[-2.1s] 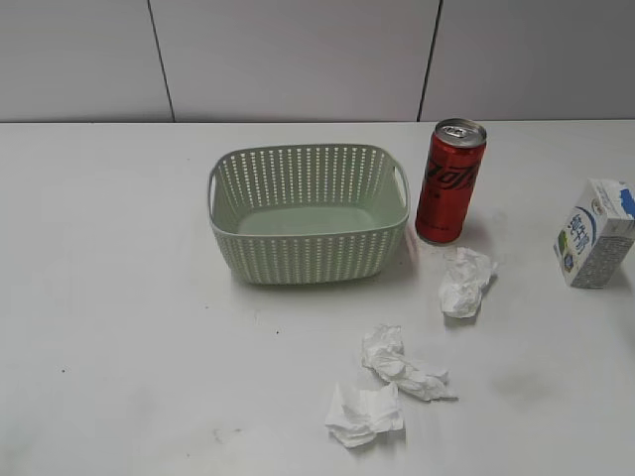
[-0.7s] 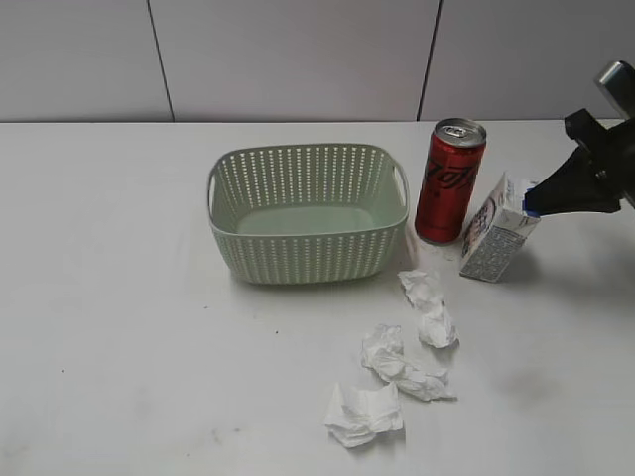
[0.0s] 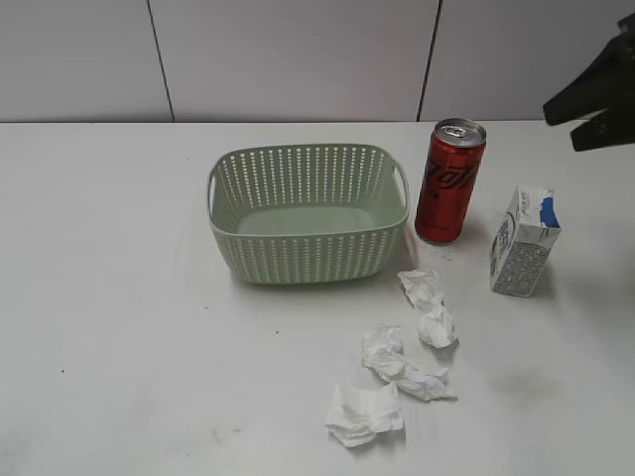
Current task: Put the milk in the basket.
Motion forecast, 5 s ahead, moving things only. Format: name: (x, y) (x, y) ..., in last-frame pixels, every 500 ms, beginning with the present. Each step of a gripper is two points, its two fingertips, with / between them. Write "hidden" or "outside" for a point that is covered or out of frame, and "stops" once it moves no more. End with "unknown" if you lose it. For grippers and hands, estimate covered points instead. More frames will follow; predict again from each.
robot's right gripper: (560, 123)/(584, 144) outside outside outside outside outside outside outside outside (553, 191)/(622, 199) (505, 225)/(565, 238)

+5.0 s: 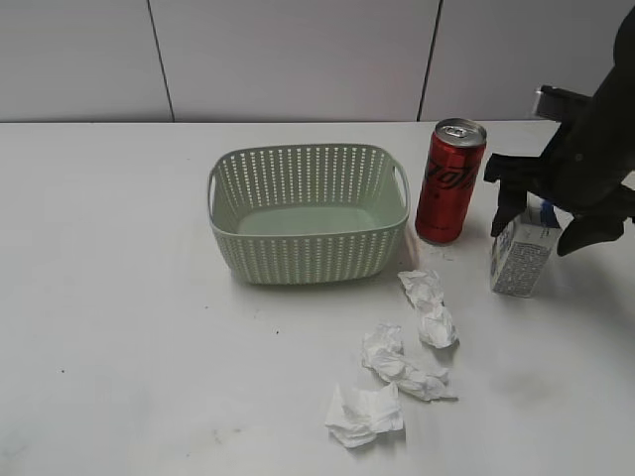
white and blue milk carton: (524, 241) (549, 230) (574, 219) (504, 194) (404, 165) (323, 149) (323, 185) (322, 204) stops
robot's right gripper: (504, 228)/(564, 241) (513, 243)/(547, 251) (561, 218)/(601, 222) (574, 157)/(612, 155) (381, 72)/(413, 63) (326, 160)/(351, 150) (326, 201)/(350, 190) (309, 175)/(356, 160) (411, 5)/outside outside outside

